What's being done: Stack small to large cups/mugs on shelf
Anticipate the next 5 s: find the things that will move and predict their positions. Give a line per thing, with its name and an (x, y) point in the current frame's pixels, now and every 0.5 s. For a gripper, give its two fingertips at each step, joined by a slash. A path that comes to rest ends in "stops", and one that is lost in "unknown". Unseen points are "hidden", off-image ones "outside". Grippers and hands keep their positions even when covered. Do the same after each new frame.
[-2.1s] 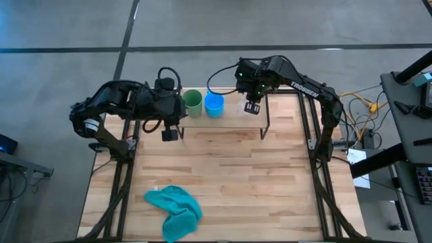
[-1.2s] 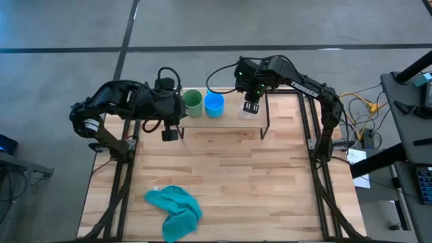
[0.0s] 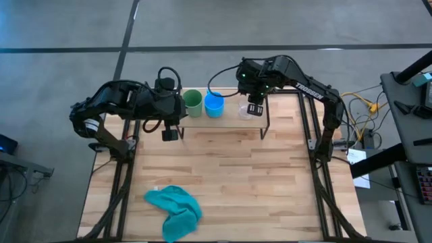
robot's left gripper: (187, 108)/(188, 113) (187, 108)/(188, 113) (187, 108)/(188, 113) (187, 108)/(188, 113) (187, 108)/(188, 113) (187, 108)/(188, 113) (187, 108)/(188, 113) (187, 108)/(188, 113) (185, 106)/(186, 110) (155, 89)/(157, 93) (136, 82)/(138, 85)
robot's right gripper: (250, 101)/(250, 98) (253, 105)/(253, 103) (257, 117)/(257, 115) (261, 117)/(261, 114) (259, 112)/(259, 110) (256, 105)/(256, 103) (253, 103)/(253, 101) (265, 106)/(266, 104) (281, 97)/(282, 95) (301, 103)/(301, 101) (307, 115)/(306, 113)

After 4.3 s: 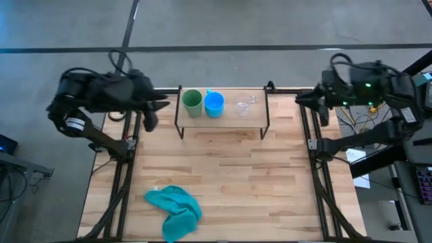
robot's left gripper: (169, 97)/(171, 101) (140, 82)/(141, 85) (129, 84)/(131, 88) (133, 102)/(134, 105) (142, 114)/(142, 117) (151, 120)/(151, 122) (165, 133)/(165, 136) (168, 137)/(168, 140) stops
robot's right gripper: (294, 100)/(294, 98) (308, 109)/(308, 107) (301, 120)/(300, 118) (291, 127)/(290, 126) (282, 132)/(281, 131) (278, 134)/(277, 133) (277, 143)/(276, 141) (273, 149)/(272, 147) stops

